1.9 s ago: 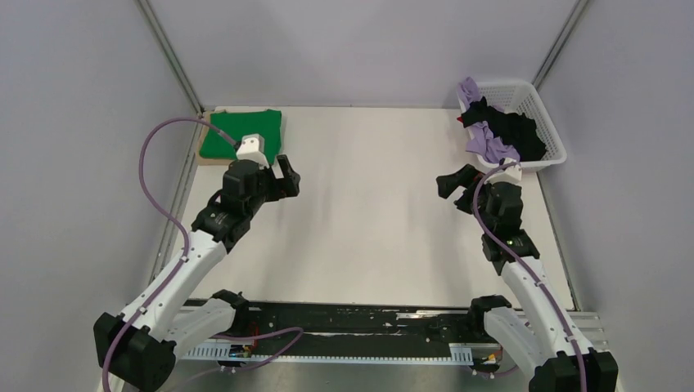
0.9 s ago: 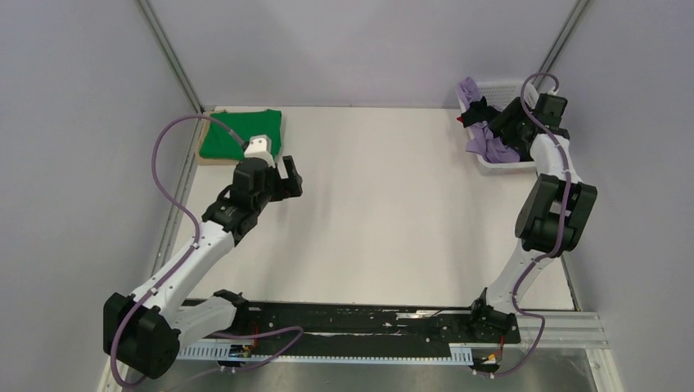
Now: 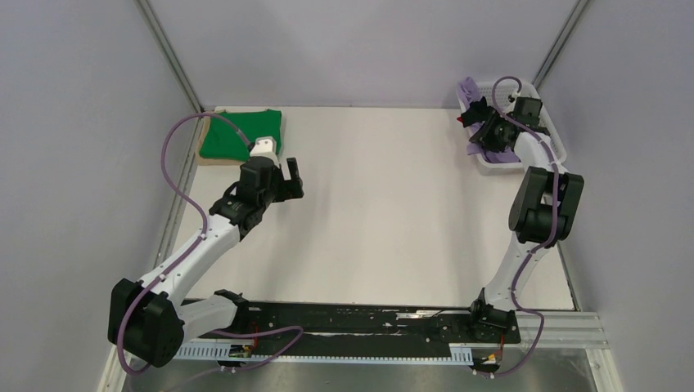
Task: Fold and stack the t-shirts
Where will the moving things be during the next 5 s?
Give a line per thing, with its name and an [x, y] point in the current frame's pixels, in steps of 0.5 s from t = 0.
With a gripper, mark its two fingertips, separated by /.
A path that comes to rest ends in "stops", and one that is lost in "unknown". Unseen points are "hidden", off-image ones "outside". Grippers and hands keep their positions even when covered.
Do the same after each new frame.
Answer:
purple t-shirt: [486, 128] [490, 127] [501, 104] [510, 84] [493, 75] [395, 129] [334, 143] [372, 186] stops
black garment: [507, 128] [510, 128] [519, 132] [523, 133] [521, 132] [511, 127] stops
robot's left gripper: [270, 185]/[300, 181] [269, 184]/[299, 181] [269, 182]/[299, 178] [269, 180]/[299, 176] [269, 180]/[299, 176] [266, 181]/[296, 176] [240, 188]/[271, 178] [259, 195]/[289, 188] [281, 223]/[308, 217] [294, 225]/[314, 218] [308, 219]/[322, 214]
robot's right gripper: [474, 140]/[480, 143] [497, 125]/[497, 125] [537, 71]/[538, 72] [561, 7]/[562, 7] outside outside [387, 47]/[387, 46] [460, 177]/[478, 190] [467, 174]/[493, 195] stops

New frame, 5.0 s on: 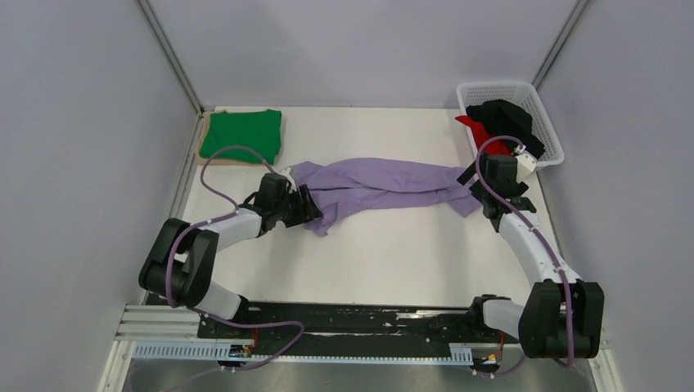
purple t-shirt: [374, 188] [374, 188] [374, 189] [373, 190] [361, 198] [358, 199] [357, 199] [356, 185] [363, 185] [326, 220] [366, 230]
robot's left gripper: [308, 219]/[322, 214] [313, 212]/[322, 209] [310, 220]/[317, 217] [311, 214]/[311, 214] [287, 213]/[287, 213] [285, 217]/[285, 217] [285, 210]/[285, 210] [265, 160]/[265, 160] [160, 120]/[160, 120] [151, 83]/[151, 83] [273, 115]/[276, 114]
robot's right gripper: [466, 176]/[492, 197] [465, 176]/[491, 197] [465, 176]/[491, 197] [466, 178]/[491, 199] [454, 193]/[477, 211] [450, 205]/[470, 222] [458, 206]/[459, 207] [474, 164]/[475, 165] [539, 141]/[540, 141] [547, 134]/[548, 134] [470, 150]/[472, 151]

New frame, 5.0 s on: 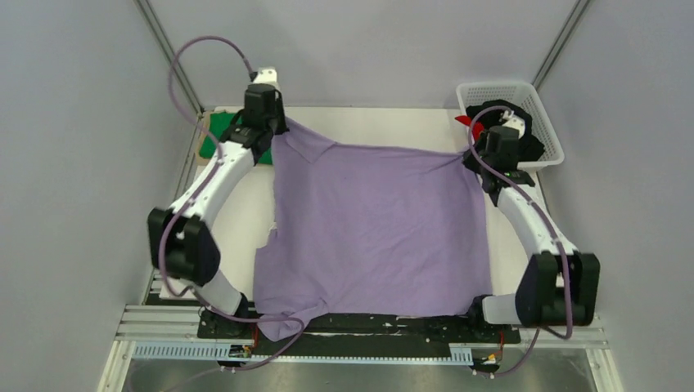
robot's left gripper: [275, 118]/[279, 118] [290, 135]/[315, 130] [298, 165]/[320, 154] [303, 165]/[323, 152] [310, 158]/[328, 144] [319, 146]/[334, 132] [332, 136]/[345, 122] [346, 112]/[360, 101] [334, 127]/[353, 118] [332, 147]/[351, 136] [345, 126]/[363, 114]
robot's right gripper: [467, 152]/[470, 154] [442, 141]/[469, 154] [428, 181]/[453, 194] [426, 184]/[451, 198] [426, 186]/[451, 200] [427, 187]/[453, 200] stops

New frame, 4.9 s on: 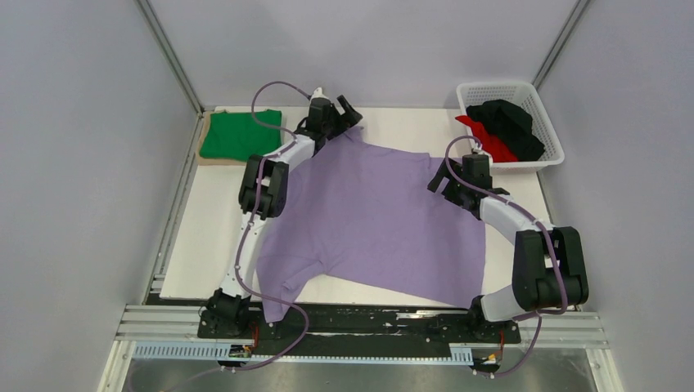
purple t-shirt: [367, 218] [365, 215] [365, 215] [365, 214] [361, 204] stops
robot's left gripper: [343, 128]/[361, 117] [352, 105]/[369, 95] [329, 126]/[352, 121] [316, 174]/[339, 167] [298, 168]/[317, 154] [302, 172]/[324, 161] [297, 227]/[324, 221] [296, 283]/[324, 279] [324, 299]/[349, 302] [327, 272]/[354, 278] [315, 274]/[343, 277]
robot's right gripper: [430, 185]/[456, 198] [431, 185]/[457, 198] [439, 180]/[466, 195] [431, 177]/[457, 191] [425, 153]/[449, 166] [424, 157]/[450, 168] [424, 184]/[452, 197] [427, 203]/[453, 218] stops

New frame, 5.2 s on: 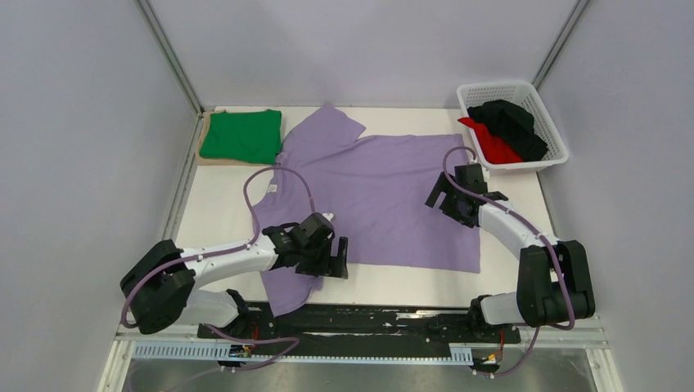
purple t-shirt: [361, 204] [368, 207] [369, 207] [369, 203] [369, 191] stops
robot's left gripper: [319, 274]/[347, 277] [343, 289]/[365, 297] [302, 254]/[329, 252] [304, 224]/[326, 211] [297, 197]/[321, 187] [277, 242]/[306, 235] [280, 274]/[300, 268] [285, 274]/[296, 272] [295, 272]/[295, 272] [296, 272]/[296, 272] [301, 271]/[301, 271]
robot's right gripper: [429, 203]/[456, 217] [430, 204]/[458, 218] [434, 203]/[461, 218] [437, 208]/[463, 223] [438, 196]/[464, 212] [456, 183]/[481, 203] [467, 200]/[491, 223] [469, 201]/[493, 225] [479, 215]/[501, 241] [470, 239]/[488, 264] [464, 249]/[476, 266]

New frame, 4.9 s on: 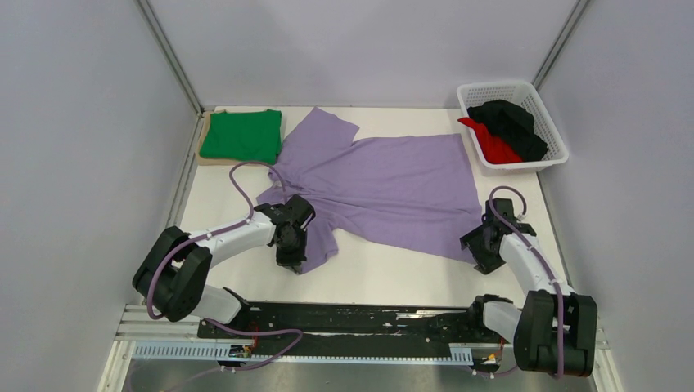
purple t-shirt: [369, 191] [369, 191] [368, 195] [368, 203] [369, 208] [368, 203] [367, 192] [367, 188] stops
robot's left gripper: [300, 271]/[300, 271] [303, 271]/[303, 271] [294, 284]/[294, 284] [285, 306]/[285, 306] [302, 295]/[302, 295] [321, 229]/[321, 229] [299, 198]/[299, 198] [290, 179]/[290, 179] [293, 169]/[293, 169] [298, 142]/[316, 142] [291, 159]/[314, 154]
robot's right gripper: [464, 249]/[476, 267] [468, 252]/[471, 255] [470, 247]/[471, 248] [479, 260]/[480, 261] [480, 258]/[481, 259] [474, 240]/[475, 241] [480, 226]/[480, 227] [480, 219]/[480, 219] [478, 208]/[479, 208] [476, 189]/[492, 205] [455, 187]/[479, 208]

